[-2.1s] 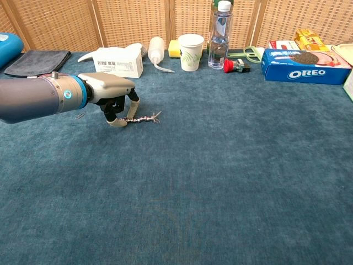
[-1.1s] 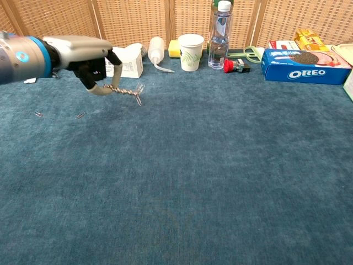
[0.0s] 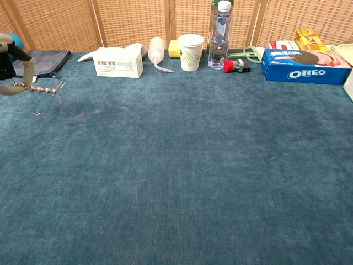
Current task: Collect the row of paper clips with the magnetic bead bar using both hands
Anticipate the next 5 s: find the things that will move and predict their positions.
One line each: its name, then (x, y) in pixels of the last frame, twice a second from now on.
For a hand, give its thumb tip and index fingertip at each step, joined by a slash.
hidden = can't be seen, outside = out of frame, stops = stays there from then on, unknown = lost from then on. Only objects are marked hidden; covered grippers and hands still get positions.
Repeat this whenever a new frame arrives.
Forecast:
magnetic bead bar: (35, 88) (52, 99) (62, 102) (60, 95) (56, 96) (56, 106) (56, 113) (67, 108) (64, 98) (66, 101) (70, 105)
metal paper clip: (81, 115) (81, 115) (82, 116) (81, 115) (81, 115) (81, 115) (81, 115) (89, 113) stops
metal paper clip: (60, 86) (74, 98) (84, 100) (83, 94) (79, 94) (79, 103) (77, 108) (88, 104) (86, 95) (88, 98) (91, 102)
metal paper clip: (58, 98) (72, 109) (81, 110) (81, 105) (76, 106) (77, 114) (77, 116) (87, 114) (85, 104) (87, 107) (89, 111)
five-fingered robot hand: (24, 89)/(27, 85) (42, 99)/(45, 96) (53, 103)/(56, 99) (52, 96)/(54, 92) (46, 97)/(49, 93) (47, 107)/(50, 103) (46, 114)/(49, 110) (57, 109)/(60, 105) (54, 99)/(56, 95) (57, 102)/(59, 98) (62, 106)/(64, 102)

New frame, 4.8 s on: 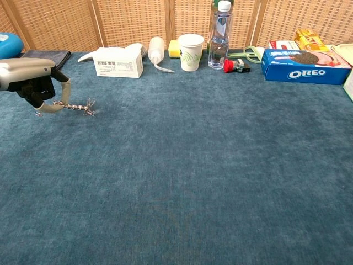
magnetic bead bar: (71, 106) (69, 104) (63, 97) (42, 89) (14, 96) (8, 104) (16, 108) (17, 96) (16, 75) (32, 69) (67, 97)
metal paper clip: (89, 113) (88, 110) (83, 102) (64, 95) (35, 101) (29, 109) (37, 112) (39, 101) (39, 82) (55, 74) (85, 91)
metal paper clip: (39, 114) (39, 114) (39, 114) (39, 114) (39, 114) (39, 114) (41, 114) (42, 103) (41, 84) (58, 76) (87, 91)
metal paper clip: (92, 103) (90, 101) (85, 93) (66, 85) (36, 92) (30, 100) (38, 103) (39, 93) (38, 72) (52, 65) (74, 84)
metal paper clip: (90, 112) (89, 110) (84, 103) (65, 95) (36, 101) (29, 109) (37, 112) (39, 101) (39, 82) (54, 74) (78, 91)
five-fingered robot hand: (62, 107)/(65, 103) (61, 105)/(63, 101) (54, 98)/(57, 94) (32, 90)/(35, 86) outside outside (7, 108)/(9, 105) (7, 96)/(10, 93) (6, 75)/(8, 72) (24, 66)/(28, 60) (58, 77)/(69, 62)

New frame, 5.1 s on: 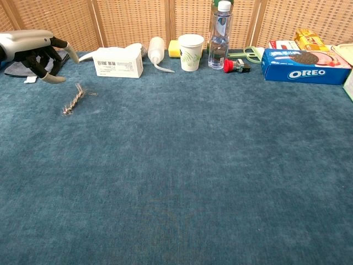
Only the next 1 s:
five-fingered robot hand: (65, 79)/(78, 62) (39, 61)/(51, 28) outside

